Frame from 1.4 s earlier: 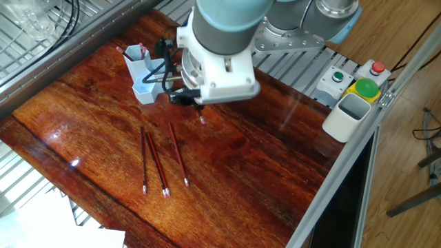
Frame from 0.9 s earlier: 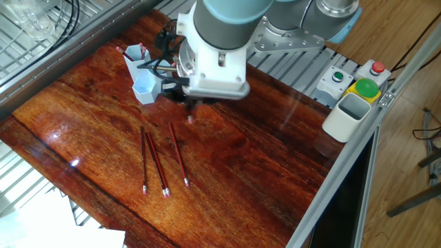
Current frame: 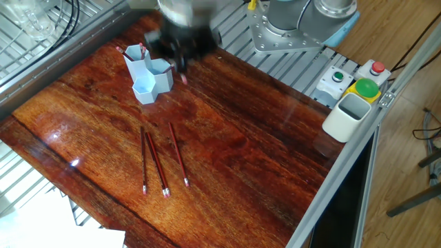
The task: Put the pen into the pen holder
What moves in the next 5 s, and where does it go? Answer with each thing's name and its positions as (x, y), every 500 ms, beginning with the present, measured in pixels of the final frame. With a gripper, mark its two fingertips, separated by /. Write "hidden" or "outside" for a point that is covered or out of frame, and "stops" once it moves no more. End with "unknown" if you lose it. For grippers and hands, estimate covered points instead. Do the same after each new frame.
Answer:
red pencil with eraser: (176, 59) (164, 41) (153, 24) (144, 10) (145, 8) hidden hidden hidden (155, 13) (152, 27) (155, 32)
gripper: (181, 65)/(180, 65) (173, 51)/(172, 51) (164, 29)/(163, 29) (149, 10)/(149, 10) outside outside outside outside (158, 4)/(158, 4) (156, 17)/(156, 17) (160, 23)/(159, 23)

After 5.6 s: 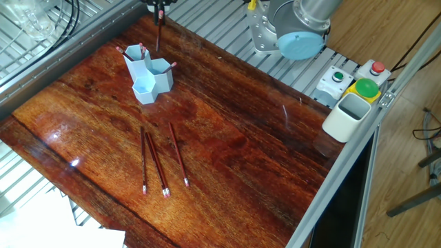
red pencil with eraser: (159, 32) (155, 33) (155, 38) (156, 43) (157, 49) (158, 55) (157, 60) (159, 68) (162, 72) stops
gripper: (161, 23)/(161, 23) (157, 24)/(157, 24) (157, 30)/(156, 30) (158, 34)/(158, 34) (160, 41)/(159, 41) (161, 46)/(160, 46) (159, 51)/(159, 51) (162, 52)/(150, 52) (164, 50)/(151, 50) (162, 38)/(154, 37) (165, 22)/(164, 22)

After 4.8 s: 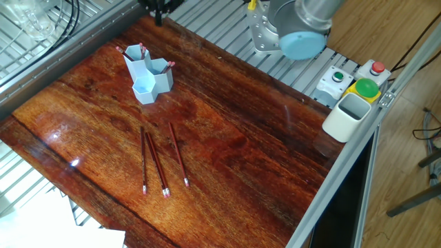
gripper: (161, 27)/(160, 27) (172, 22)/(172, 22) (176, 27)/(175, 27) (176, 21)/(176, 21) (177, 25)/(174, 24) (189, 39)/(179, 36) (195, 63)/(188, 61) (193, 70)/(182, 68) (195, 77)/(182, 75) (200, 112)/(187, 111) (203, 127)/(189, 127)

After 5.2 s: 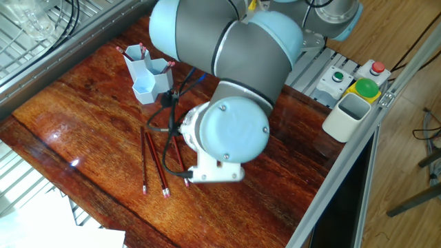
red pencil with eraser: (179, 154) (179, 154) (179, 154) (179, 154) (179, 154) (179, 154) (179, 154) (178, 154) (176, 155) (175, 151) (180, 140)
gripper: (203, 127)/(189, 127) (200, 127)/(186, 128) (197, 139)/(183, 140) (192, 154)/(178, 156) (194, 154)/(179, 156) (194, 158)/(179, 161) (190, 162)/(176, 166) (188, 164)/(175, 168) (185, 168)/(178, 170) (181, 170)/(181, 170) (183, 156)/(182, 156)

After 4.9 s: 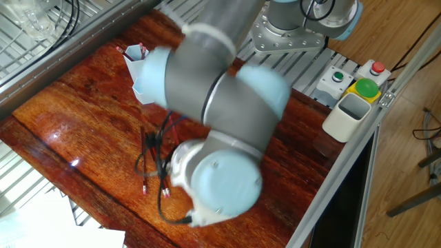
red pencil with eraser: (178, 141) (190, 137) hidden hidden hidden hidden (210, 164) (209, 129) (207, 113) (207, 101) (205, 80)
gripper: (183, 156)/(182, 156) (196, 146)/(196, 146) (211, 168)/(210, 168) (208, 189)/(208, 189) (215, 191)/(214, 191) (211, 193)/(211, 193) (217, 182)/(216, 182) (217, 136)/(217, 137) (216, 120)/(215, 120) (209, 116)/(209, 116) (213, 92)/(212, 92)

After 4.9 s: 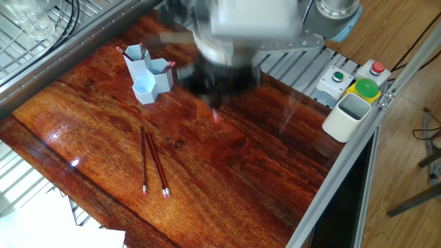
red pencil with eraser: (209, 90) (189, 38) (178, 30) (163, 20) hidden hidden (163, 1) hidden hidden hidden hidden
gripper: (214, 104)/(214, 104) (200, 48)/(199, 48) (189, 34)/(189, 34) (168, 23)/(168, 23) outside outside outside outside outside outside outside

